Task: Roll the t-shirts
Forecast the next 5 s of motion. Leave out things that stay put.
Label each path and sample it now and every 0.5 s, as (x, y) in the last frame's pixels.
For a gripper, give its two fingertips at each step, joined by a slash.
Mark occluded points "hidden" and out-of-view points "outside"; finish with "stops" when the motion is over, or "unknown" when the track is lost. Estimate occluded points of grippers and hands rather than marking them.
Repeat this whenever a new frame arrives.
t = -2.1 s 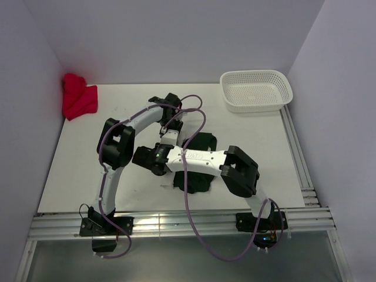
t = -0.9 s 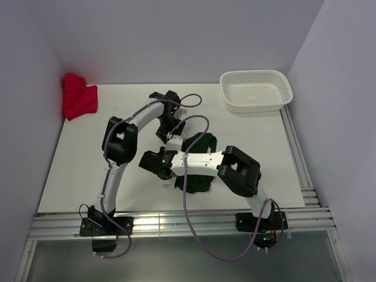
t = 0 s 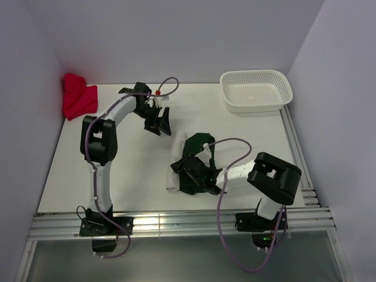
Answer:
white and dark green t-shirt: (192, 163) (187, 166) (185, 165) (183, 167) (181, 166) (181, 165) stops
robot's left gripper: (161, 135)/(171, 135) (168, 145)/(177, 145) (173, 146)/(174, 146) (169, 148)/(170, 148) (169, 145)/(170, 145) (169, 145)/(170, 145) (169, 145)/(171, 146) (166, 144)/(171, 146) (166, 136)/(177, 140) (163, 148)/(171, 148) (168, 148)/(171, 147)
robot's right gripper: (172, 166)/(176, 169) (170, 169)/(172, 173) (167, 168)/(170, 171) (165, 177)/(169, 178) (174, 195)/(180, 196) (163, 167)/(171, 170) (157, 167)/(166, 168) (163, 173)/(170, 174) (170, 172)/(174, 173) (169, 172)/(170, 173) (164, 170)/(167, 172)

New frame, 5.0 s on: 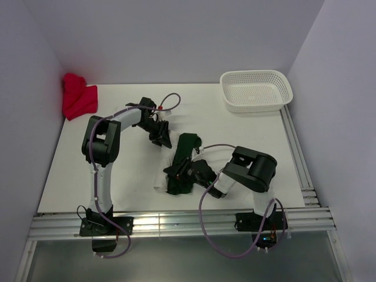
white and dark green t-shirt: (179, 163) (176, 159) (175, 158) (175, 158) (175, 159) (175, 160) (174, 162) (171, 162) (171, 161) (169, 158) (170, 158)
robot's left gripper: (168, 148)/(171, 147) (163, 144)/(167, 144) (162, 143)/(166, 143) (162, 143)/(166, 144) (161, 145)/(167, 146) (159, 142)/(170, 145) (152, 138)/(161, 138) (158, 146)/(163, 144) (161, 144)/(164, 144) (160, 140)/(163, 141) (160, 140)/(163, 141)
robot's right gripper: (164, 170)/(167, 173) (162, 165)/(171, 169) (154, 167)/(164, 168) (161, 170)/(165, 171) (165, 173)/(168, 174) (167, 174)/(168, 175) (165, 175)/(166, 177) (163, 175)/(164, 177) (164, 171)/(171, 176) (159, 166)/(169, 169) (163, 171)/(163, 171)

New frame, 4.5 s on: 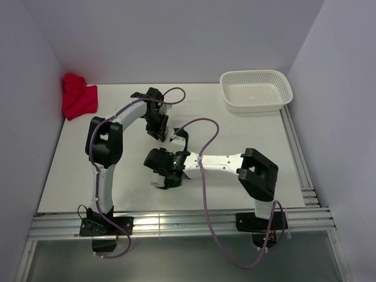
white and dark green t-shirt: (169, 158) (170, 158) (170, 159) (171, 160) (171, 160) (172, 160) (167, 159) (162, 157) stops
robot's left gripper: (160, 140)/(163, 141) (160, 141)/(163, 141) (160, 142)/(164, 143) (158, 142)/(165, 144) (156, 136)/(166, 136) (165, 148)/(170, 146) (163, 147)/(164, 147) (155, 145)/(157, 145) stops
robot's right gripper: (160, 166)/(169, 169) (163, 171)/(163, 171) (166, 175)/(166, 175) (168, 177)/(168, 177) (169, 177)/(169, 177) (168, 177)/(168, 177) (168, 175)/(172, 177) (159, 170)/(166, 171) (150, 168)/(159, 169) (149, 167)/(159, 168) (146, 169)/(157, 169)

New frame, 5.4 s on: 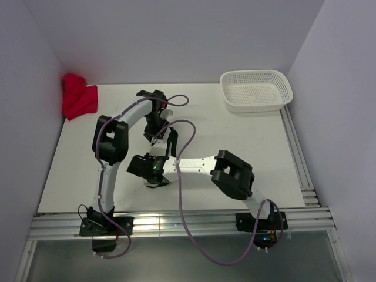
white and dark green t-shirt: (161, 157) (163, 157) (166, 156) (167, 157) (168, 158) (169, 158) (169, 158) (169, 158) (169, 158) (172, 157) (179, 156)
robot's left gripper: (154, 145)/(160, 147) (156, 134)/(167, 136) (154, 143)/(161, 143) (163, 147)/(169, 146) (165, 148)/(170, 148) (163, 148)/(169, 149) (163, 148)/(170, 149) (164, 148)/(170, 149) (164, 147)/(170, 149) (161, 144)/(173, 147) (163, 120)/(175, 122)
robot's right gripper: (151, 170)/(155, 171) (158, 170)/(160, 171) (162, 171)/(164, 172) (165, 174)/(166, 175) (166, 172)/(171, 176) (171, 162)/(182, 168) (169, 164)/(184, 172) (165, 159)/(177, 169) (165, 158)/(174, 166) (171, 161)/(172, 162) (177, 161)/(179, 163)

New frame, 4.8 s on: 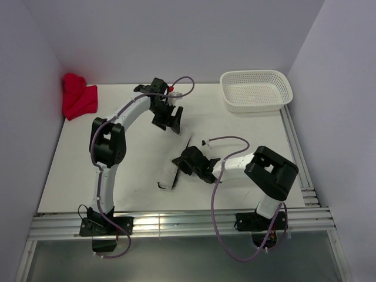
white and dark green t-shirt: (176, 157) (184, 153) (220, 112) (238, 99) (253, 87) (253, 86) stops
robot's left gripper: (166, 130)/(179, 133) (148, 102)/(161, 106) (143, 115)/(156, 120) (144, 114)/(156, 119) (146, 111)/(158, 117) (147, 111)/(158, 117) (149, 109)/(160, 115) (150, 107)/(161, 113) (150, 107)/(161, 112) (145, 107)/(158, 113) (130, 117)/(144, 123)
robot's right gripper: (175, 161)/(177, 163) (182, 156)/(184, 158) (214, 117)/(215, 120) (252, 79)/(252, 82) (250, 84)/(250, 87) (250, 78)/(250, 81) (250, 80)/(249, 88) (252, 79)/(250, 90) (251, 79)/(250, 90) (252, 75)/(252, 88) (208, 102)/(219, 112)

